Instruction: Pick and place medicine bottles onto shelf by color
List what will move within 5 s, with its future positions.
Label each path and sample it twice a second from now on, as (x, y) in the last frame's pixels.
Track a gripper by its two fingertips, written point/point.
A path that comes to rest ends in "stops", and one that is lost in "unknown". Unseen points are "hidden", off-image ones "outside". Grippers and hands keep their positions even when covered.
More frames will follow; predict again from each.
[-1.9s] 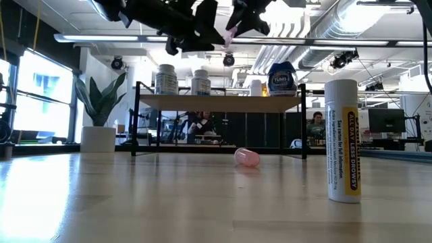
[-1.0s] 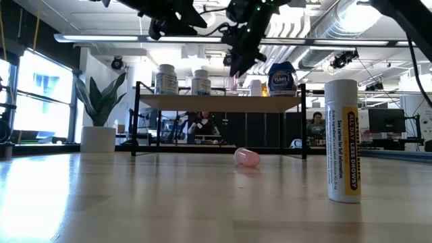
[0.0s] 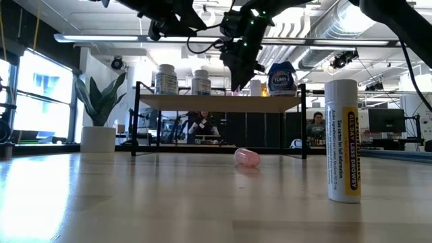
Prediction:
robot's left gripper: (195, 34)/(205, 29) (193, 42)/(202, 37) (186, 58)/(195, 53) (181, 54)/(188, 49) (164, 42)/(169, 35) (158, 48)/(161, 41) stops
robot's right gripper: (233, 92)/(237, 92) (232, 88)/(239, 89) (235, 72)/(243, 75) (246, 44)/(254, 50) (260, 15)/(266, 28) outside/(289, 12) outside/(371, 18) outside outside outside outside

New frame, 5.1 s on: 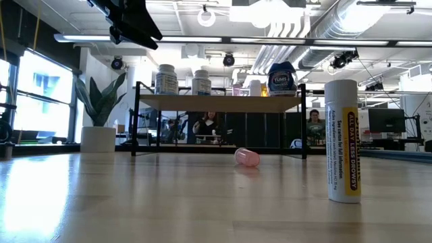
small pale yellow bottle: hidden hidden hidden hidden (248, 20) (231, 17) (233, 26) (238, 35) (242, 44) (247, 58) (253, 71)
robot's left gripper: (157, 48)/(163, 40) (157, 48)/(162, 41) (157, 49)/(162, 42) (158, 51)/(161, 44) (154, 54)/(156, 46) (154, 54)/(155, 46) (157, 52)/(159, 43) (182, 29)/(189, 22) (190, 30)/(197, 23) (188, 29)/(195, 24) (185, 38)/(193, 33)
robot's right gripper: outside outside outside outside (288, 19)/(298, 30) (233, 8)/(239, 17) (235, 18)/(240, 24) (242, 29)/(245, 34) (239, 25)/(242, 30) (244, 46)/(246, 49) (252, 62)/(253, 64)

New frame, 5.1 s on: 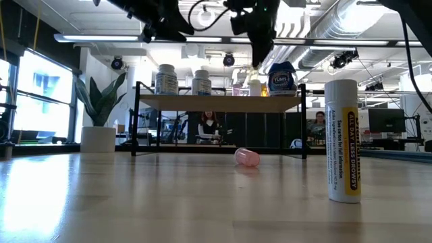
small pale yellow bottle: (254, 74) (258, 85) stops
robot's left gripper: (185, 39)/(192, 34) (184, 41)/(191, 35) (184, 42)/(191, 37) (181, 47)/(189, 42) (179, 50)/(186, 46) (175, 45)/(182, 40) (166, 47)/(170, 41) (138, 24)/(134, 10) (125, 8)/outside (123, 6)/outside (123, 6)/outside
robot's right gripper: (255, 67)/(256, 69) (259, 81)/(260, 81) (258, 80)/(259, 81) (255, 80)/(256, 81) (253, 80)/(255, 81) (242, 57)/(245, 59) (236, 37)/(241, 44) (235, 13)/(240, 24) outside outside outside/(328, 7)

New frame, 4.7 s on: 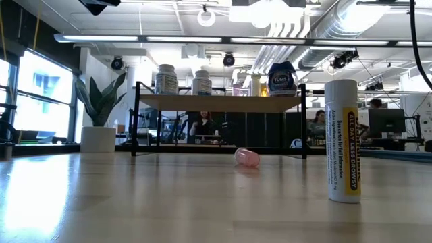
white tube with yellow label: (343, 141) (343, 141) (343, 141) (343, 141) (338, 136) (303, 97) (266, 71) (226, 58) (217, 58) (211, 57) (205, 52)
robot's left gripper: (123, 6)/outside (123, 6)/outside (123, 6)/outside (123, 6)/outside (123, 6)/outside (123, 6)/outside (132, 15)/(124, 0) (141, 29)/(138, 20) (153, 30)/(155, 23) (165, 27)/(170, 21) (183, 44)/(189, 40)
robot's right gripper: outside outside/(324, 13) (367, 53)/(316, 76) (383, 108)/(330, 116) (360, 111)/(337, 114) (342, 88)/(330, 92) (269, 38)/(267, 45) (234, 42)/(235, 47) (221, 50)/(223, 52) (216, 47)/(217, 49) (212, 45)/(212, 46)

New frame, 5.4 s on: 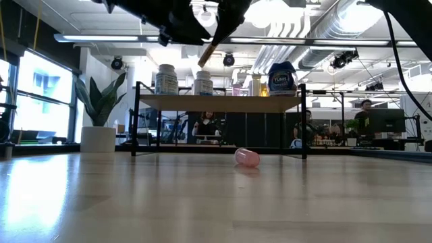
robot's left gripper: (201, 43)/(208, 39) (205, 53)/(212, 50) (207, 51)/(210, 50) (209, 50)/(211, 49) (209, 49)/(212, 47) (208, 50)/(211, 49) (209, 50)/(211, 49) (209, 50)/(211, 49) (208, 50)/(210, 49) (210, 54)/(213, 52) (212, 56)/(214, 54)
robot's right gripper: (213, 46)/(213, 46) (214, 45)/(213, 46) (214, 44)/(213, 45) (214, 44)/(213, 45) (212, 44)/(212, 45) (212, 44)/(212, 45) (212, 44)/(212, 45) (213, 43)/(212, 45) (216, 39)/(215, 42) (229, 34)/(230, 34) (237, 27)/(239, 27)

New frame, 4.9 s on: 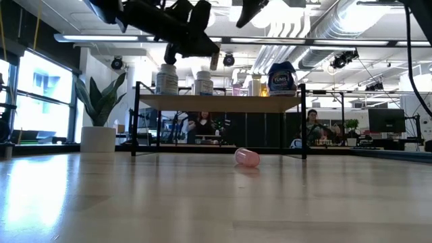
white tube with yellow label: (215, 56) (209, 59) (206, 64) (202, 68) (203, 79) (210, 79) stops
large white pill bottle: (167, 80) (167, 88) (170, 88) (172, 88) (177, 89) (183, 90) stops
robot's left gripper: (214, 55)/(217, 53) (208, 56)/(212, 54) (198, 54)/(201, 51) (196, 60)/(199, 58) (201, 70)/(204, 68) (209, 75)/(212, 74) (207, 77)/(211, 77) (202, 79)/(210, 78) (202, 78)/(211, 77) (192, 73)/(202, 72) (169, 55)/(176, 53)

